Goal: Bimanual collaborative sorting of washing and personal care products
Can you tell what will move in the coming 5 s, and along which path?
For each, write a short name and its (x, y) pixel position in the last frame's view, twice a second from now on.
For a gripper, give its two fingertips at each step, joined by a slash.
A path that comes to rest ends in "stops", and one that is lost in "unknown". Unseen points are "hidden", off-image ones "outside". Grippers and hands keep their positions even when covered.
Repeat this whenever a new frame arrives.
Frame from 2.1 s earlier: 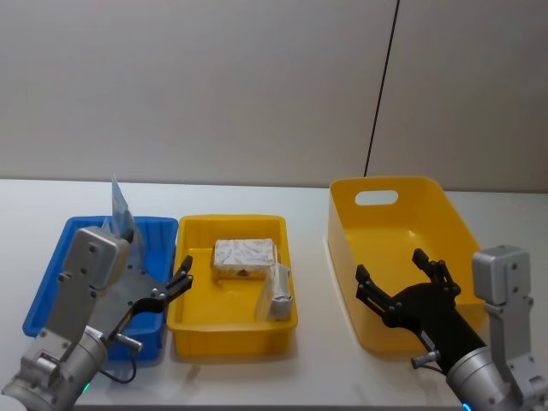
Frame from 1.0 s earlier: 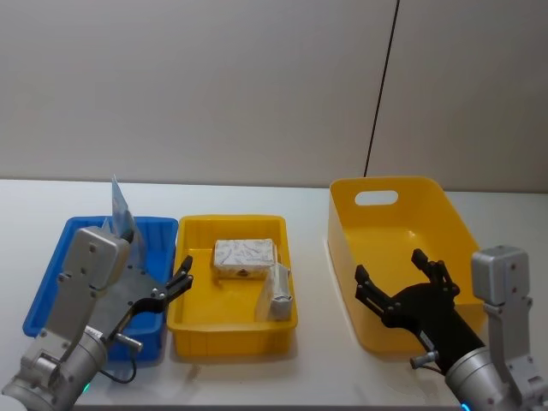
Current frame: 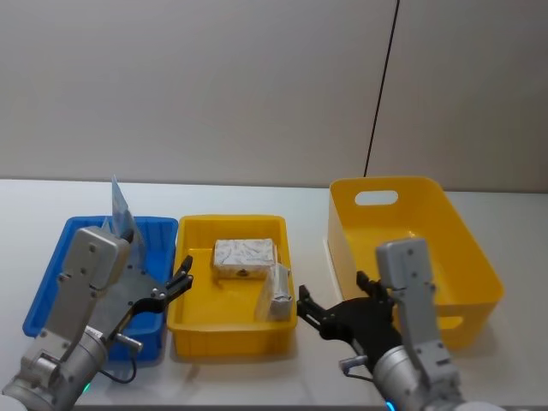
small white wrapped packet: (275, 295) (275, 295) (275, 295) (275, 295) (273, 295) (263, 291) (264, 273) (266, 255) (293, 230) (338, 200) (376, 205)
robot's right gripper: (301, 289)/(357, 274) (279, 292)/(333, 280) (261, 290)/(314, 280) (250, 293)/(302, 285) (241, 293)/(290, 285) (247, 290)/(276, 285) (256, 286)/(274, 283) (254, 263)/(272, 259) (271, 219)/(291, 215) (329, 194)/(349, 191) (370, 204)/(390, 202)

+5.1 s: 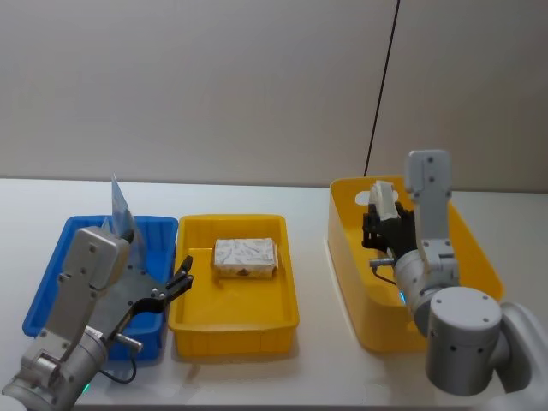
small white wrapped packet: (383, 207) (395, 246) (406, 284) (414, 307) stops
light blue pouch with red logo: (109, 274) (109, 274) (109, 274) (109, 274) (109, 274) (109, 274) (109, 274) (109, 274) (109, 274) (111, 269) (120, 243)
robot's left gripper: (133, 233)/(188, 261) (133, 233)/(188, 261) (133, 233)/(188, 261) (130, 233)/(185, 261) (94, 233)/(152, 256) (77, 236)/(134, 256) (79, 244)/(133, 264) (85, 252)/(133, 269) (99, 260)/(122, 268) (105, 257)/(118, 261) (113, 222)/(126, 227)
robot's right gripper: (375, 207)/(394, 205) (381, 216)/(410, 213) (370, 213)/(424, 205) (360, 205)/(416, 195) (357, 202)/(413, 192) stops

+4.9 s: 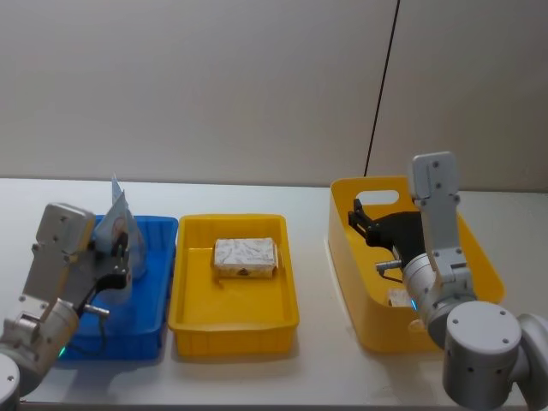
light blue pouch with red logo: (114, 251) (142, 212) (188, 197) (235, 182) (242, 180) (250, 179) (256, 178) stops
robot's left gripper: (109, 233)/(122, 237) (140, 193)/(153, 199) (193, 171)/(206, 178) (237, 163)/(249, 171) (251, 161)/(262, 169) (255, 160)/(266, 169) stops
robot's right gripper: (356, 202)/(412, 191) (356, 202)/(412, 191) (356, 202)/(412, 190) (354, 203)/(410, 191) (334, 215)/(388, 197) (305, 233)/(356, 205) (275, 238)/(322, 203) (255, 238)/(298, 199) (242, 230)/(283, 190) (231, 223)/(266, 189) (228, 218)/(252, 194)

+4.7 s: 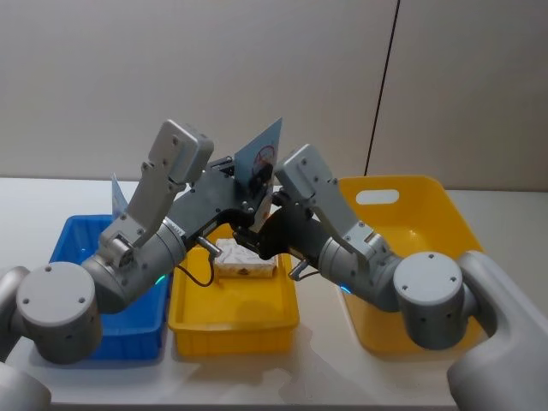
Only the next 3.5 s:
light blue pouch with red logo: (256, 178) (259, 178) (263, 171) (297, 165) (341, 165) (380, 188) (409, 228) (426, 253)
robot's left gripper: (256, 160)/(268, 168) (255, 157)/(271, 170) (245, 148)/(283, 178) (239, 145)/(287, 182) stops
robot's right gripper: (229, 220)/(258, 193) (229, 216)/(253, 194) (250, 200)/(267, 187) (289, 183)/(299, 177) (335, 182)/(344, 180) (383, 199)/(397, 197) (414, 223)/(454, 222) (426, 228)/(478, 229)

